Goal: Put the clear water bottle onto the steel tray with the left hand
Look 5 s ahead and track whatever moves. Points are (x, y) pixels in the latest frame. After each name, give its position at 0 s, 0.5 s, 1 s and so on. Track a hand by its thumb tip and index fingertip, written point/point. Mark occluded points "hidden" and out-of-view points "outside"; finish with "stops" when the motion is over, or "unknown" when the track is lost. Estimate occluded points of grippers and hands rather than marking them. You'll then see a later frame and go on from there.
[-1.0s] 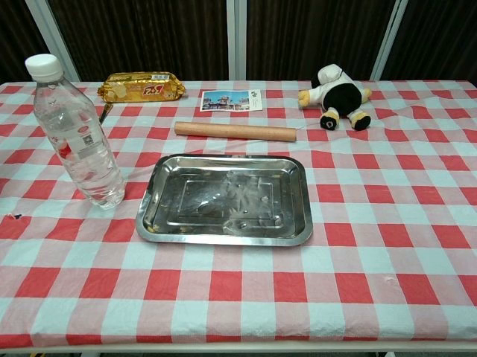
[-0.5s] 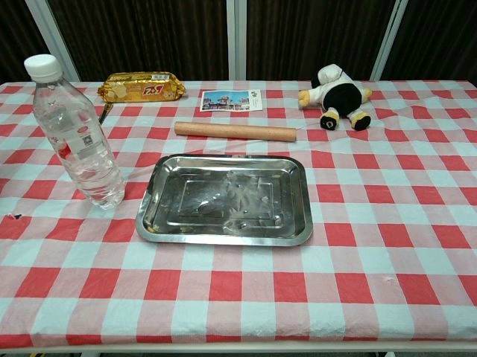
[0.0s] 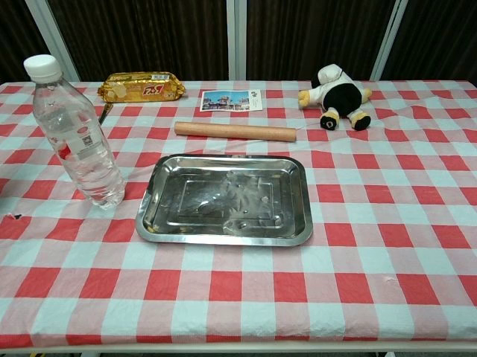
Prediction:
clear water bottle: (78, 137) (78, 137) (78, 137) (76, 139) (75, 139) (80, 83) (82, 32) (75, 27) (60, 27) (69, 30) (91, 55)
left robot hand: outside (29, 147)/(26, 81) (98, 143)/(83, 74) (82, 159)/(66, 103) (89, 143)/(69, 99) (93, 81)/(70, 44) (91, 22)/(67, 1) (84, 17)/(59, 0) (73, 20)/(46, 0) (83, 21)/(56, 0) (107, 52)/(83, 13)

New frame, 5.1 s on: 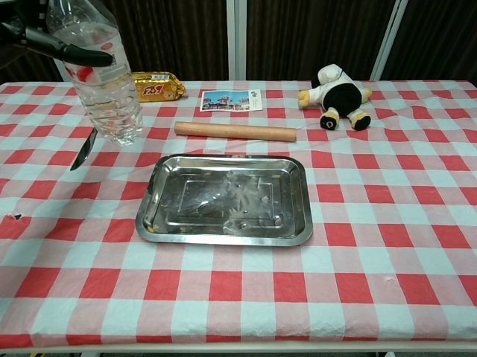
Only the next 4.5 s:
clear water bottle: (95, 61) (151, 79) (174, 118) (173, 128) (174, 138) (182, 138) stops
left robot hand: (112, 60)/(89, 16) (167, 71)/(145, 27) (191, 118)/(168, 76) (189, 129)/(168, 86) (186, 136)/(164, 87) (178, 87)/(152, 38) (171, 26)/(142, 0) outside outside outside

